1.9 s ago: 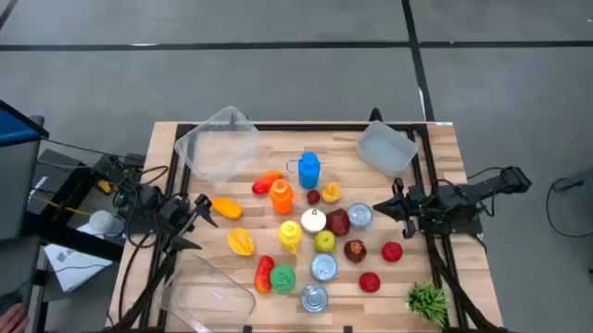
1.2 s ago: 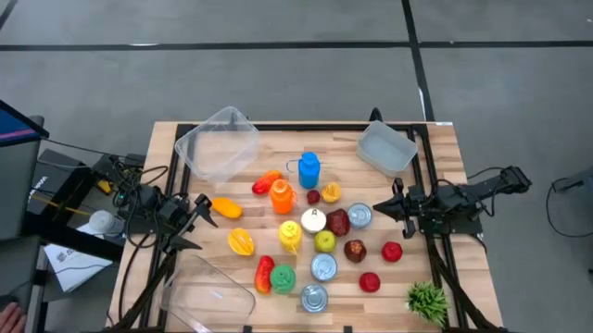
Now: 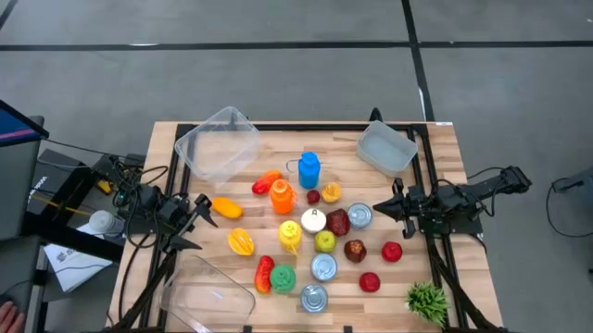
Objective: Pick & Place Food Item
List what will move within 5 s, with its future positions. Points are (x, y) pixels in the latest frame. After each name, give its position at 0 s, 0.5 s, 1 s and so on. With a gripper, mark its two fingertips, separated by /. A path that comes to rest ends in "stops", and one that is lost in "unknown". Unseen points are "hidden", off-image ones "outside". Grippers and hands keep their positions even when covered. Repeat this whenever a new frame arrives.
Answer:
robot's left gripper: (217, 228)/(201, 249) (217, 228)/(201, 249) (217, 228)/(201, 249) (217, 228)/(201, 249) (217, 228)/(201, 249) (217, 228)/(201, 249) (217, 228)/(201, 249) (217, 228)/(201, 249) (217, 228)/(201, 249) (214, 222)/(197, 242) (186, 193)/(162, 209)

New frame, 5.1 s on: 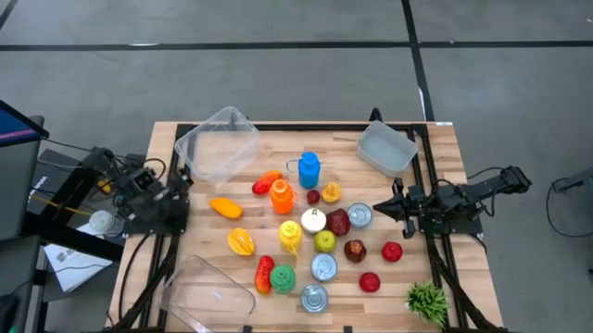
robot's left gripper: (179, 183)/(156, 200) (204, 164)/(189, 178) (234, 171)/(224, 192) (240, 161)/(244, 186) (259, 178)/(266, 206) (253, 160)/(262, 185) (256, 147)/(266, 170) (267, 152)/(270, 176) (278, 183)/(272, 212) (281, 221)/(277, 248) (293, 251)/(287, 276)

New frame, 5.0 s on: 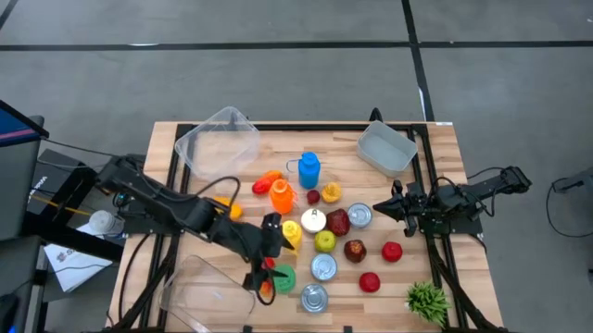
green squeeze bottle: (283, 278) (283, 278) (283, 278) (283, 279) (283, 279) (259, 286) (238, 292) (226, 300) (213, 296) (204, 282) (203, 283)
robot's left gripper: (293, 251)/(287, 276) (292, 264)/(288, 288) (290, 267)/(287, 287) (289, 272)/(287, 282) (290, 274)/(289, 277) (267, 254)/(265, 258) (224, 274)/(222, 279) (216, 285)/(214, 289) (202, 281)/(201, 285) (198, 269)/(198, 273) (200, 272)/(199, 276)

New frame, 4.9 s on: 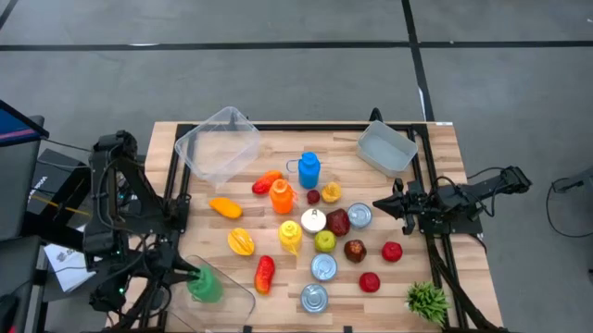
robot's left gripper: (199, 273)/(199, 276) (199, 269)/(199, 273) (202, 269)/(201, 273) (199, 272)/(199, 276) (199, 268)/(197, 281) (200, 256)/(196, 271) (215, 202)/(214, 208) (260, 189)/(260, 206) (289, 206)/(287, 226) (295, 214)/(291, 234) (293, 220)/(289, 239)

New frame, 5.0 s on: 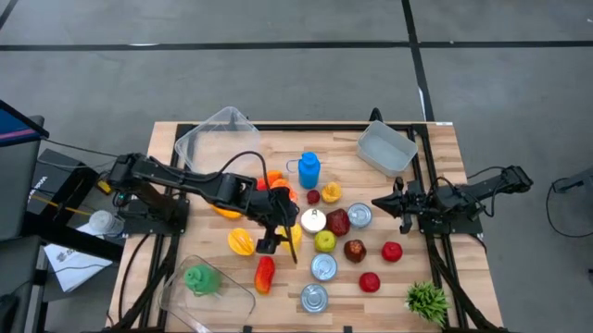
yellow squeeze bottle: (290, 236) (290, 236) (290, 236) (292, 235) (284, 244) (240, 292) (199, 315) (180, 320) (185, 311) (181, 308) (176, 305)
robot's left gripper: (293, 220)/(289, 239) (296, 219)/(292, 236) (295, 224)/(293, 234) (294, 227)/(294, 230) (286, 219)/(286, 222) (235, 253)/(233, 255) (193, 291)/(192, 293) (181, 297)/(180, 299) (179, 285)/(178, 288) (184, 304)/(184, 308) (170, 299)/(170, 303)

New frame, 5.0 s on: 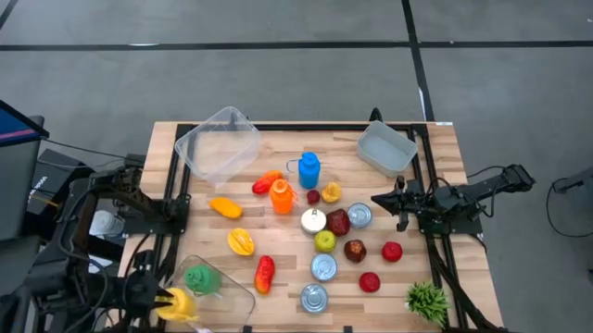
green squeeze bottle: (201, 279) (202, 279) (208, 283) (216, 294) (220, 305) stops
yellow squeeze bottle: (176, 305) (170, 307) (176, 299) (183, 289) (186, 284) (191, 280) (193, 277) stops
robot's left gripper: (170, 299)/(170, 303) (153, 308)/(152, 311) (166, 301)/(165, 305) (177, 293)/(175, 297) (182, 281)/(181, 285) (187, 273)/(186, 276) (190, 268)/(189, 272) (188, 261)/(185, 276) (199, 248)/(191, 269) (238, 257)/(234, 275) (249, 268)/(248, 286)

